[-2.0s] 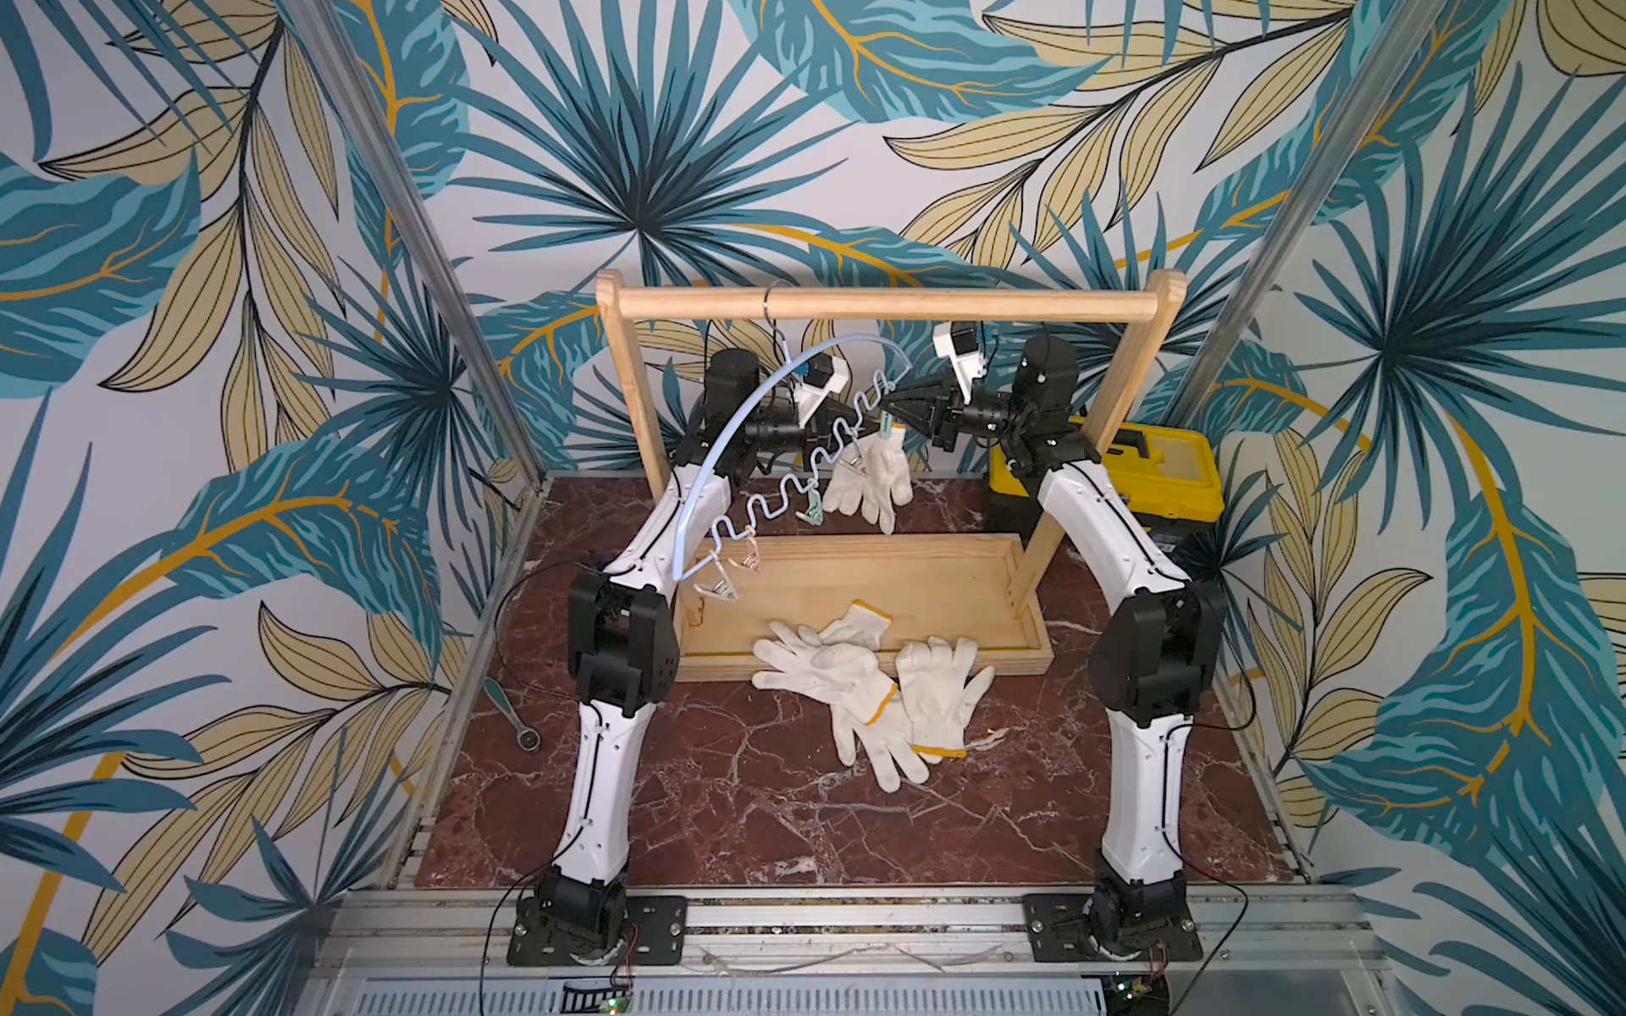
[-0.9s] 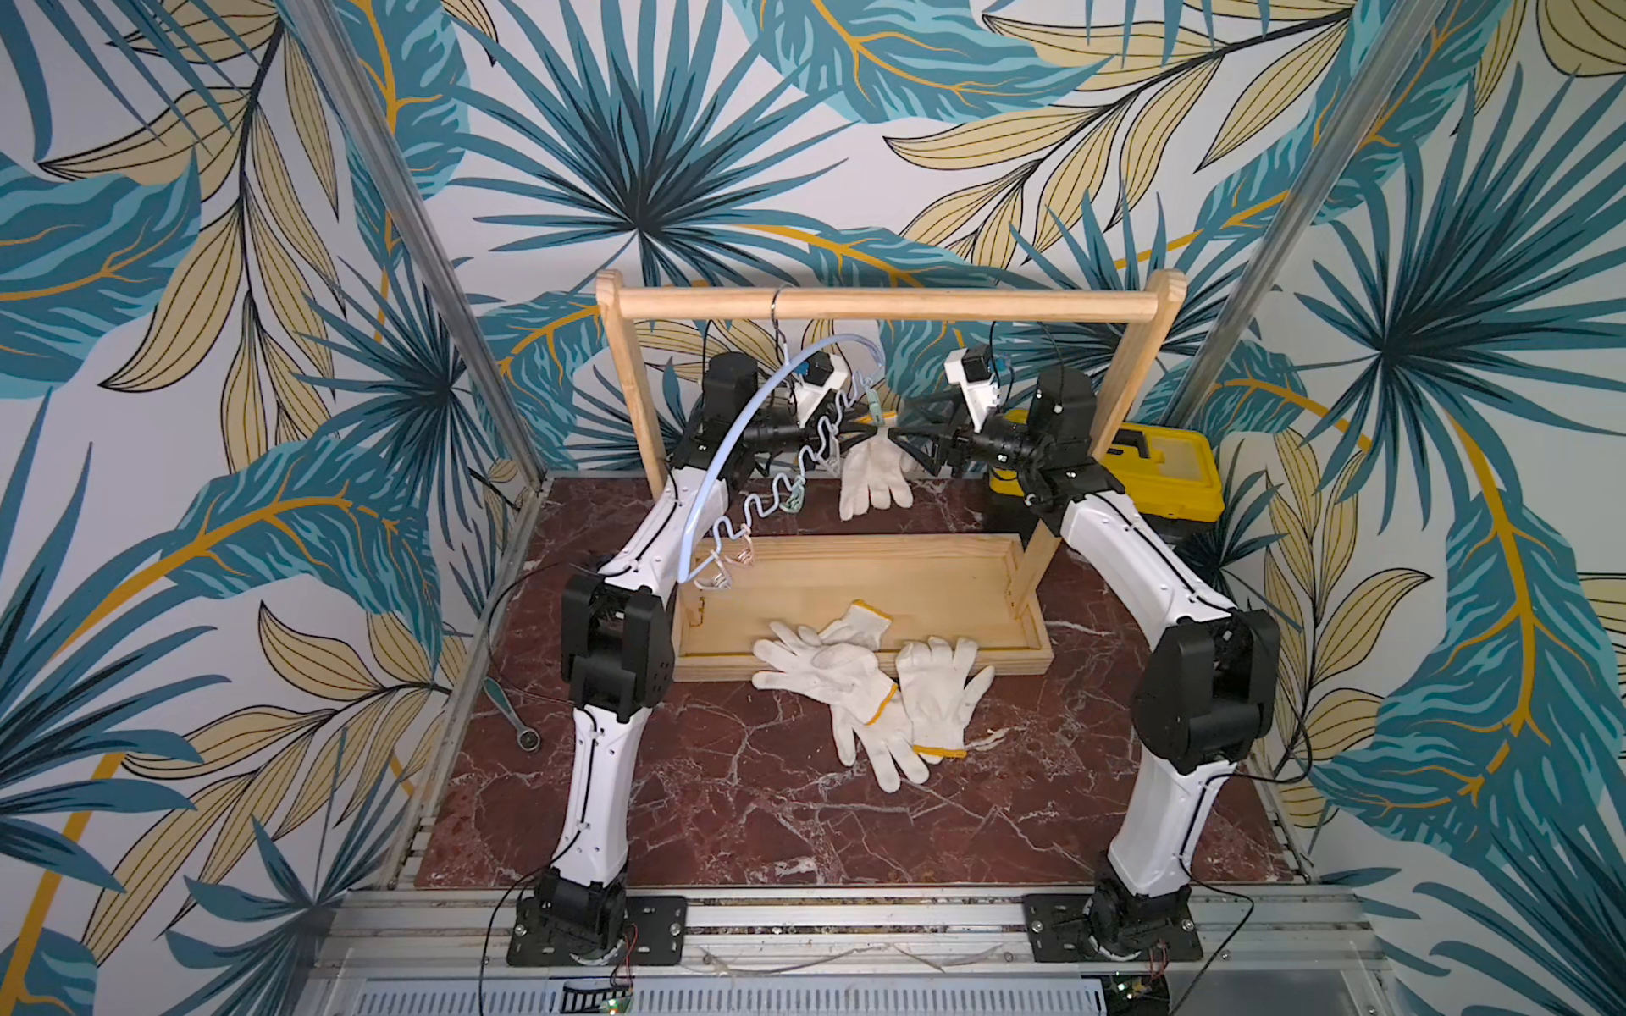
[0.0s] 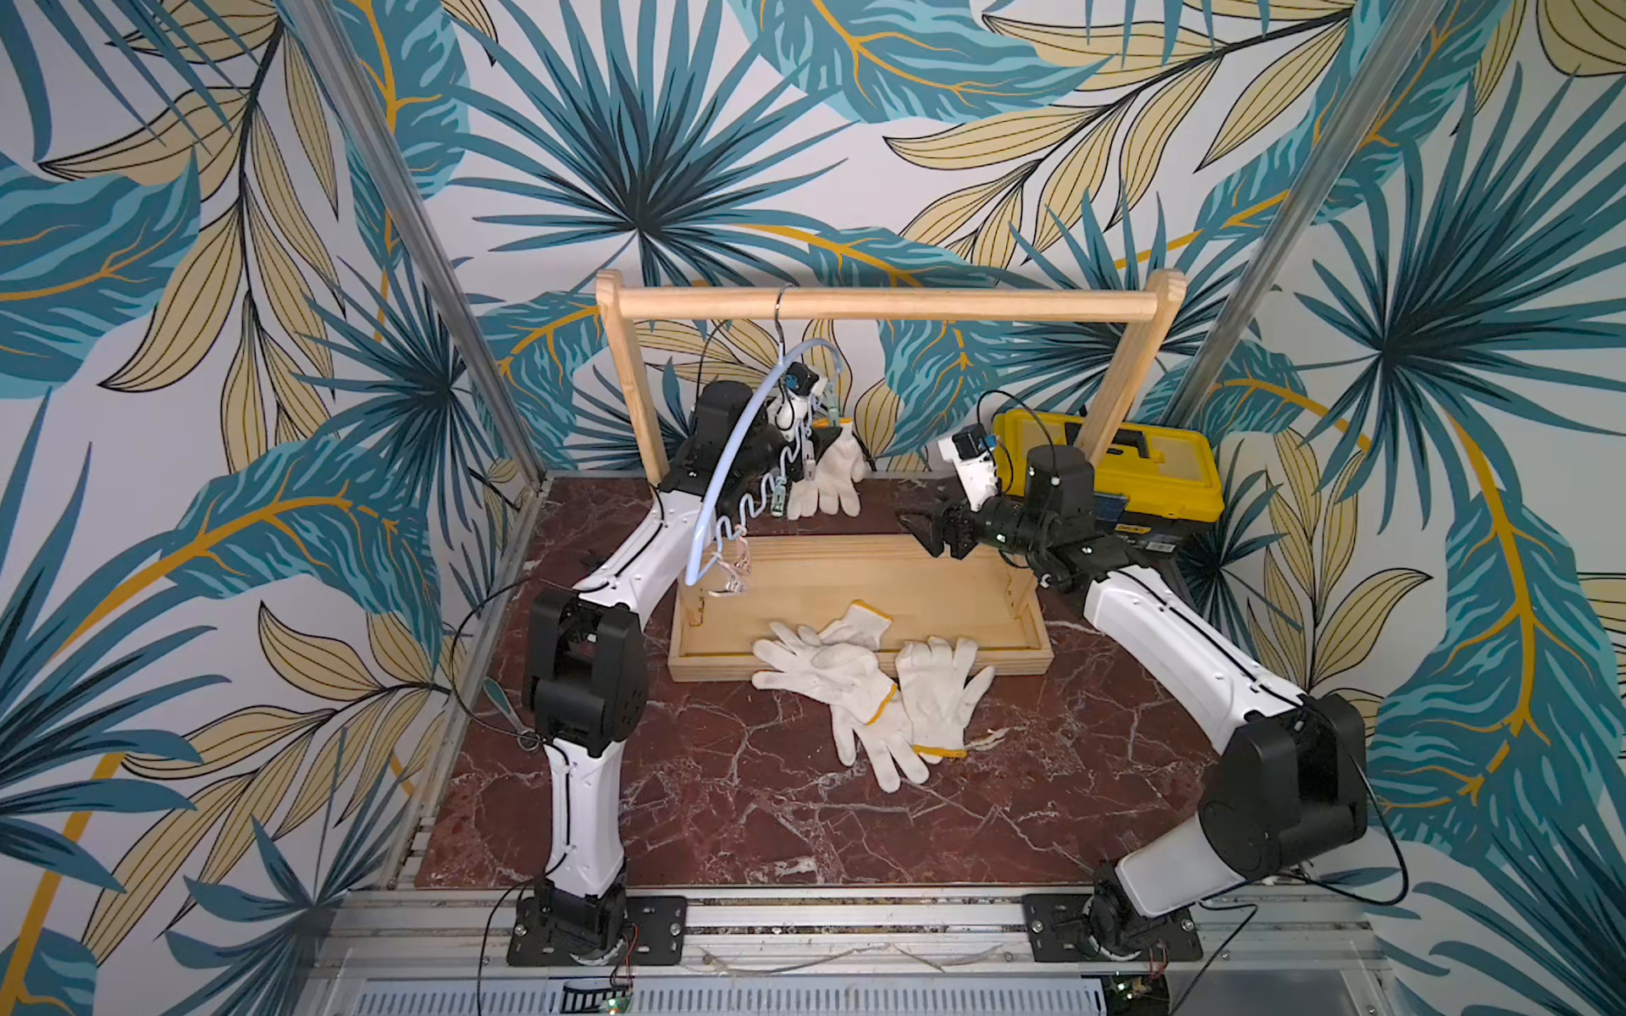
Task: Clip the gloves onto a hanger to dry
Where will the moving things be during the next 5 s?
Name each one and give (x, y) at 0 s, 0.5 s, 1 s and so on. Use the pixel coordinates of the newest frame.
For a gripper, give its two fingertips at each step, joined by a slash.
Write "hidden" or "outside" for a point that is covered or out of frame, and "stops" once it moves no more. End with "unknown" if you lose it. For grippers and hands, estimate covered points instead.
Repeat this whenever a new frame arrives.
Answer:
light blue clip hanger: (757, 457) (757, 452) (764, 456) (772, 460) (782, 461) (794, 458) (809, 454) stops
white glove with yellow cuff: (831, 475) (836, 478) (836, 464) (826, 462) (799, 462) (768, 458) (757, 462) (746, 468) stops
white glove with yellow cuff: (940, 696) (940, 696) (940, 696) (940, 696) (940, 696) (940, 696) (938, 696) (930, 694) (915, 694) (908, 703) (903, 710)
robot's left gripper: (817, 410)/(840, 430) (805, 425)/(834, 451) (782, 456)/(813, 479) (772, 487)/(806, 511) (772, 541)/(805, 566) (777, 595)/(809, 624) (805, 630)/(831, 666) (861, 675)/(874, 717) (883, 701)/(890, 739) (883, 700)/(888, 727) (890, 700)/(892, 707)
robot's right gripper: (899, 512)/(929, 484) (910, 554)/(944, 533) (932, 578)/(971, 567) (944, 631)/(983, 628) (946, 688)/(980, 690) (935, 707)/(962, 710) (948, 709)/(952, 709) (943, 687)/(944, 687) (922, 690)/(923, 690) (912, 705)/(913, 705) (900, 696)/(911, 696)

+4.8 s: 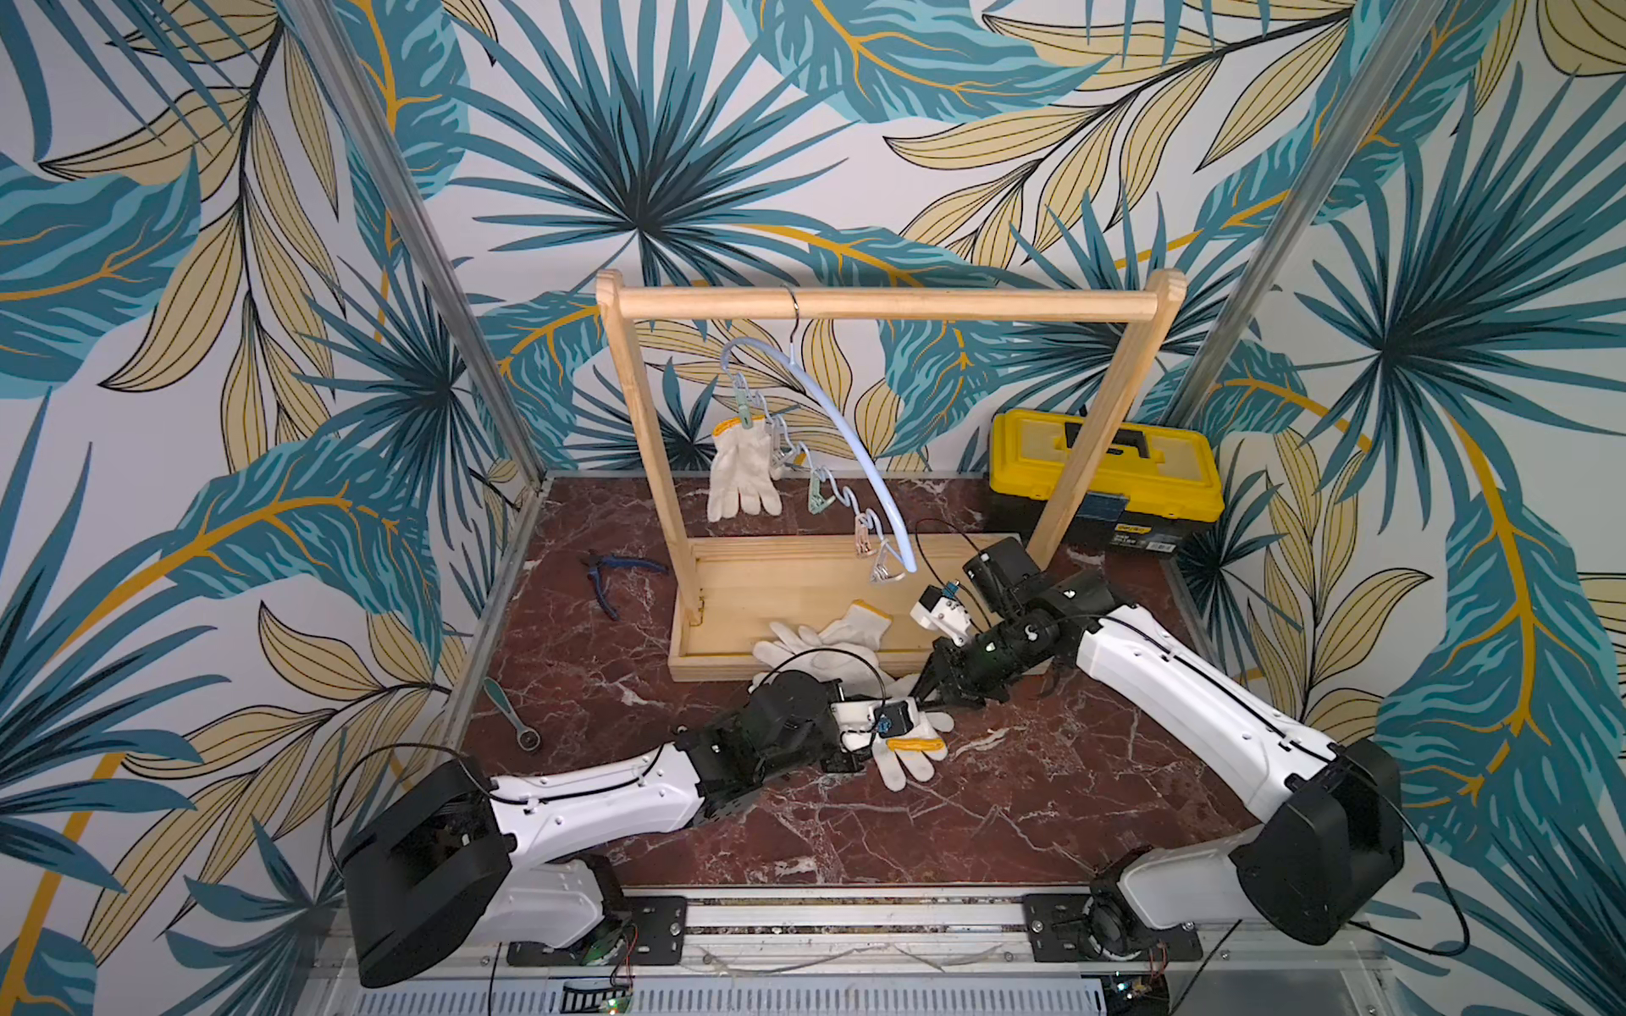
white glove with yellow cuff: (742, 470) (746, 466) (758, 461) stops
white glove with yellow cuff: (905, 709) (899, 712) (882, 700) (860, 694) (855, 687) (854, 678) (854, 675) (856, 672) (865, 668) (882, 663) (881, 661)
robot's left gripper: (889, 702)/(892, 712) (886, 689)/(887, 692) (851, 655)/(852, 656) (843, 654)/(845, 655) (841, 640)/(843, 641) (842, 642)/(844, 643) (844, 646)/(845, 647) (842, 645)/(843, 646) (826, 634)/(845, 643) (749, 586)/(784, 599) (744, 506)/(780, 524)
robot's right gripper: (906, 703)/(909, 703) (910, 657)/(934, 653) (922, 677)/(940, 656) (889, 681)/(903, 653) (873, 689)/(886, 653) (856, 656)/(870, 627) (856, 644)/(864, 629) (861, 638)/(866, 629) (865, 629)/(866, 627) (892, 629)/(893, 628) (891, 623)/(892, 622)

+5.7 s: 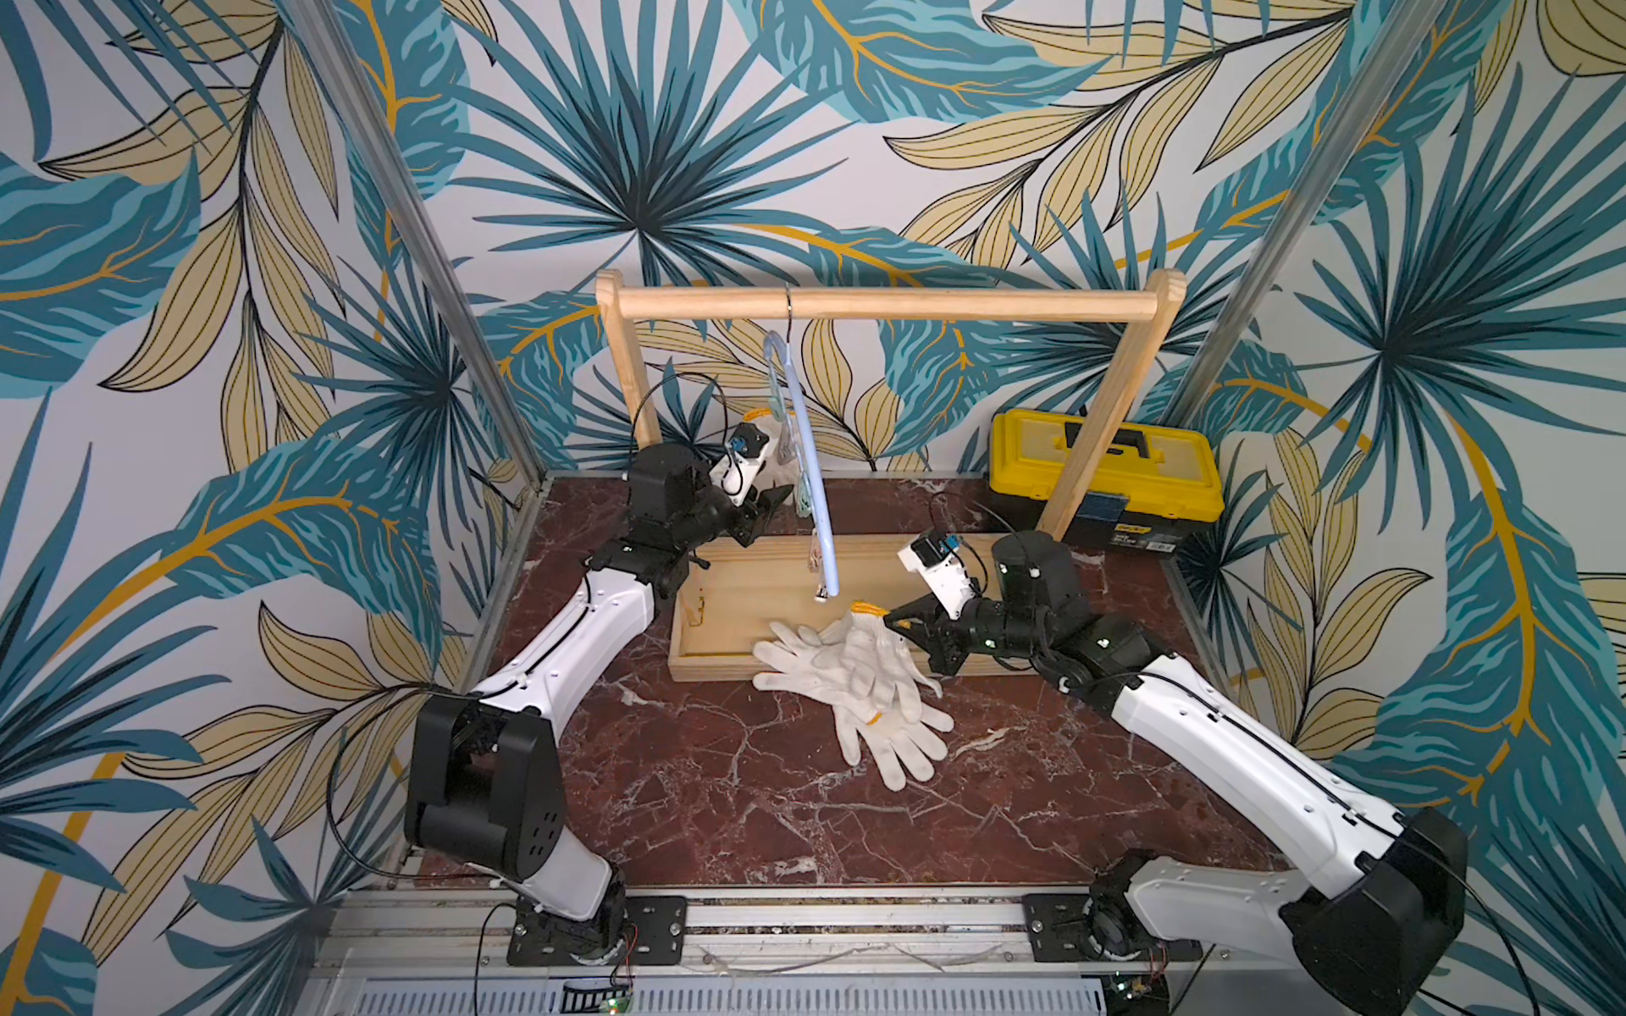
white glove with yellow cuff: (767, 457) (772, 457) (774, 457) (772, 457) (770, 457) (770, 457) (772, 457) (775, 457) (790, 457) (803, 460) (816, 462)
robot's left gripper: (764, 465)/(790, 487) (790, 451)/(809, 475) (786, 442)/(805, 465) (781, 450)/(799, 473) (775, 450)/(795, 475) (780, 439)/(800, 467) (792, 434)/(810, 463) stops

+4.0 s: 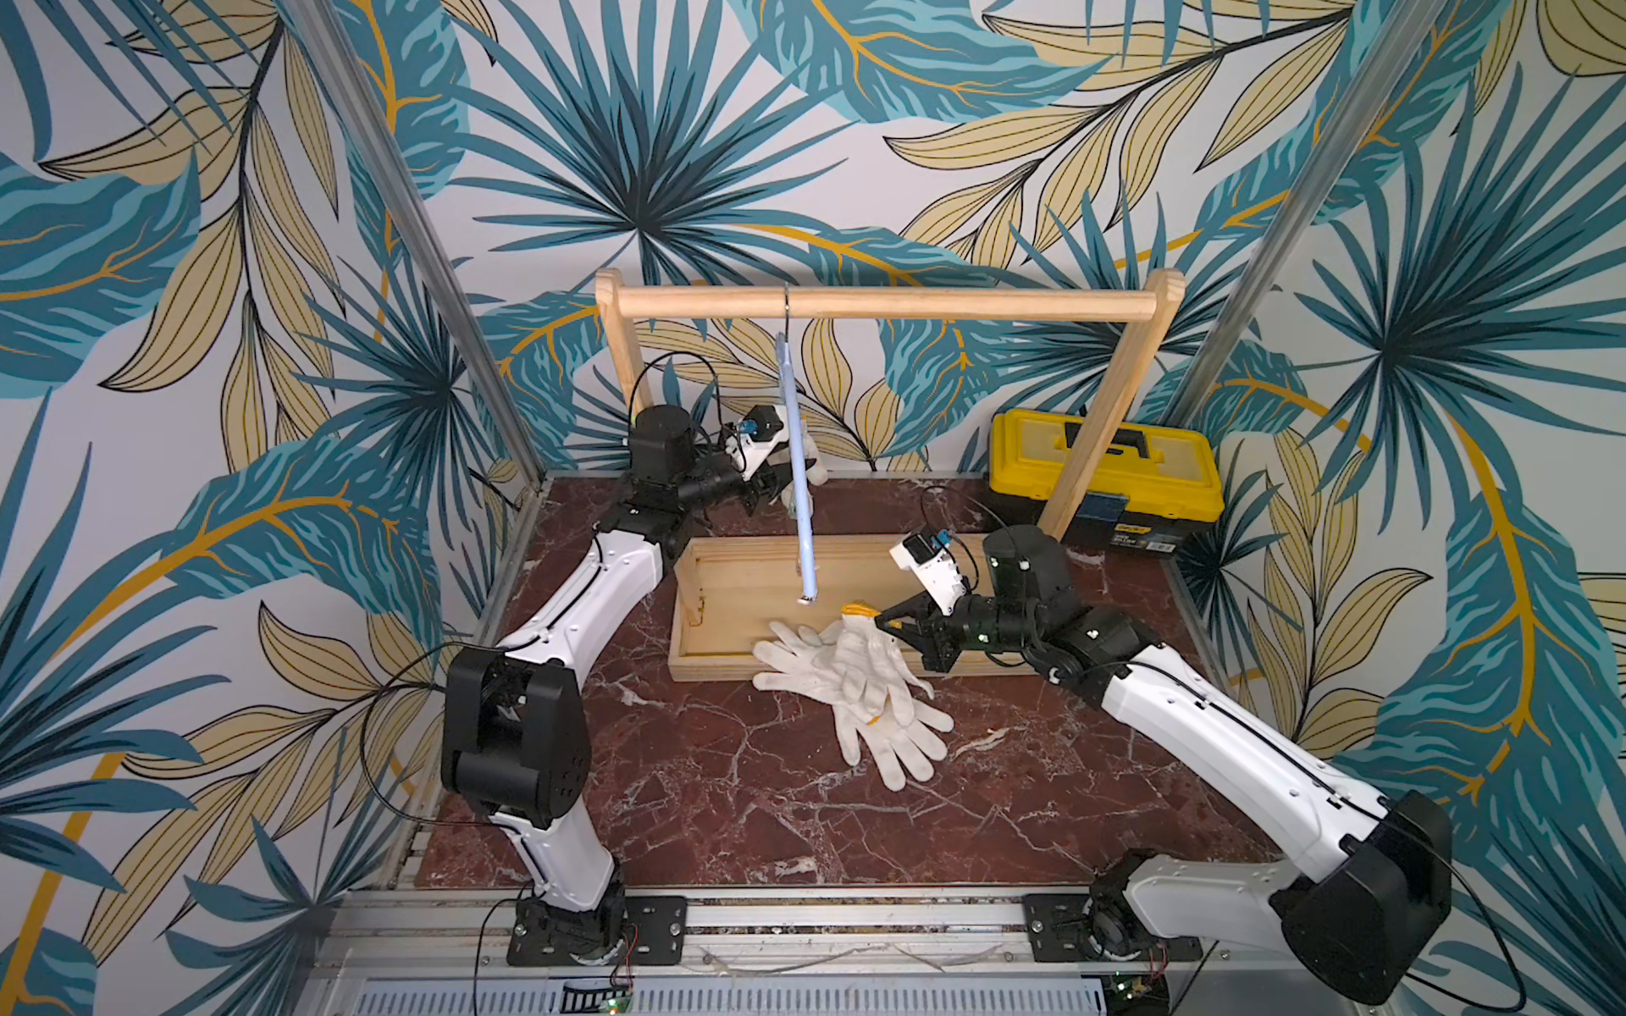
light blue clip hanger: (795, 457) (786, 458) (777, 460) (774, 461) (770, 462) (758, 464) (749, 463) (745, 462) stops
white glove with yellow cuff: (790, 457) (803, 460) (816, 462) stops
white glove with yellow cuff: (871, 655) (871, 657) (871, 658) (861, 613) (851, 568) (832, 547) (822, 533) (819, 529) (826, 524) stops
robot's right gripper: (878, 620)/(878, 618) (877, 620)/(878, 619) (877, 621)/(878, 620) (876, 615)/(877, 613) (867, 543)/(868, 542) (843, 500)/(843, 499) (833, 492)/(834, 491) (832, 488)/(832, 487) stops

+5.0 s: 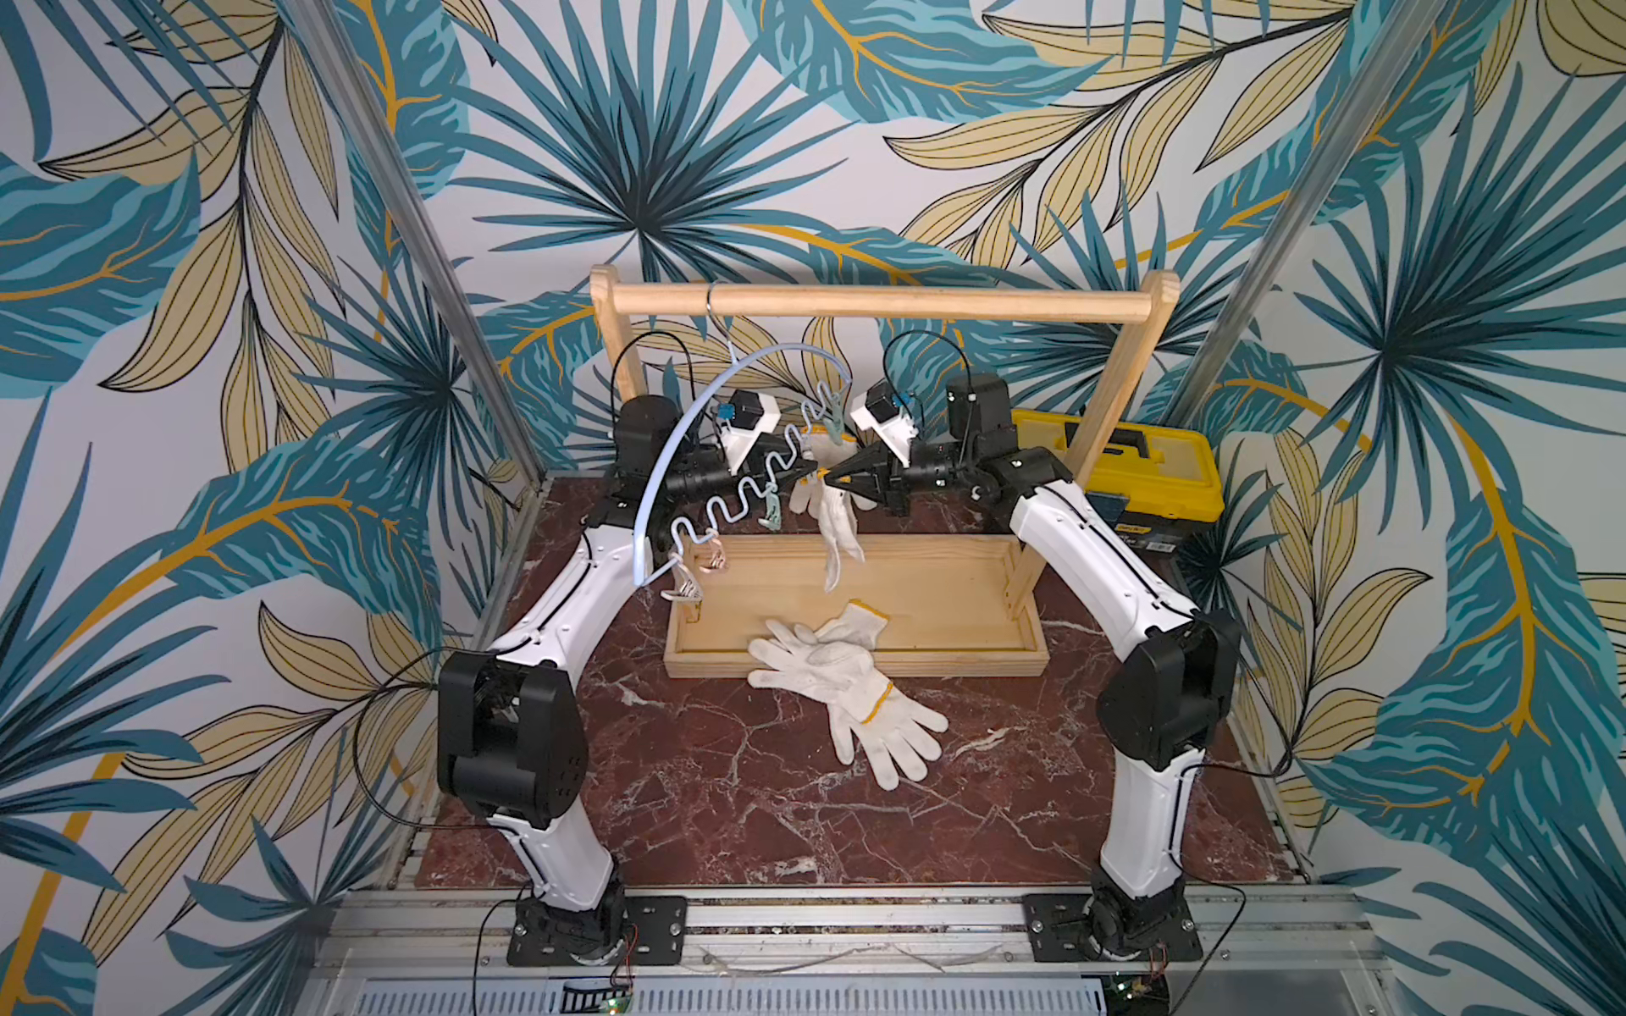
white glove with yellow cuff: (833, 518) (824, 523) (814, 528) (810, 534) (822, 548) (830, 556) (831, 561) (831, 561) (830, 558) (826, 546) (818, 515)
robot's right gripper: (829, 480)/(830, 478) (830, 493)/(831, 492) (825, 491)/(825, 490) (827, 493)/(827, 492) (833, 508)/(833, 507) (837, 518)/(837, 516) (839, 522)/(839, 521) (840, 522)/(841, 521) (840, 522)/(841, 520) (839, 513)/(839, 512) (831, 474)/(831, 473)

